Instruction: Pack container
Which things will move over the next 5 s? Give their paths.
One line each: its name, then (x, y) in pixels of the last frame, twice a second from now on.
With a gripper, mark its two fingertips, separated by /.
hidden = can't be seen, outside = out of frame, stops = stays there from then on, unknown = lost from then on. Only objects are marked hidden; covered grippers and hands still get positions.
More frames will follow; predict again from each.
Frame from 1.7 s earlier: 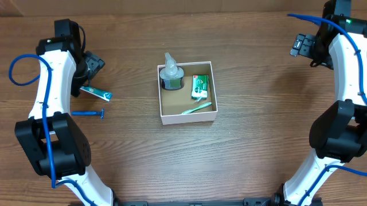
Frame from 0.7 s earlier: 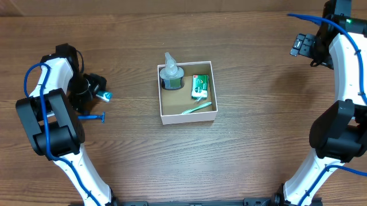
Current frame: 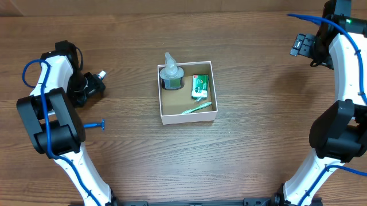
teal and white toothpaste tube: (92, 87) (92, 87) (92, 87) (93, 88) (97, 91) (110, 83) (132, 50) (172, 89) (183, 99) stops
robot's left gripper: (83, 105)/(101, 92) (81, 78)/(108, 73) (86, 73)/(112, 73) (87, 82)/(109, 82) (95, 90)/(103, 89) (108, 84)/(111, 83) (136, 44)/(140, 45) (185, 57)/(189, 61) (147, 38)/(166, 48) (76, 101)/(99, 92) (98, 134)/(106, 110)

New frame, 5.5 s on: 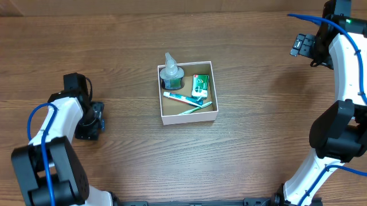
blue disposable razor: (88, 125) (90, 125) (92, 122) (114, 80) (156, 70) (190, 69) (186, 88) (185, 92) stops
robot's left gripper: (93, 136)/(96, 115) (98, 134)/(101, 118) (99, 127)/(100, 123) (120, 86)/(120, 86) (161, 70)/(161, 70) (173, 74)/(187, 82) (170, 58)/(192, 64) (142, 45)/(177, 38) (128, 60)/(165, 53) (84, 48)/(120, 43) (100, 105)/(131, 107)

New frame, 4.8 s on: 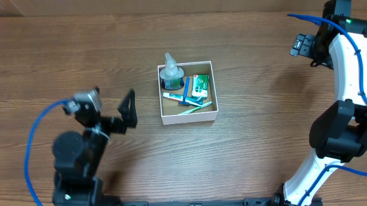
robot's left gripper: (98, 87)/(130, 89) (100, 117)/(129, 119) (96, 123)/(125, 121) stops
robot's right gripper: (297, 54)/(325, 63) (297, 54)/(325, 63) (297, 54)/(325, 63) (297, 54)/(325, 63) (296, 53)/(324, 62) (321, 36)/(363, 46) (293, 86)/(328, 88) (274, 110)/(302, 112) (270, 114)/(297, 117) stops

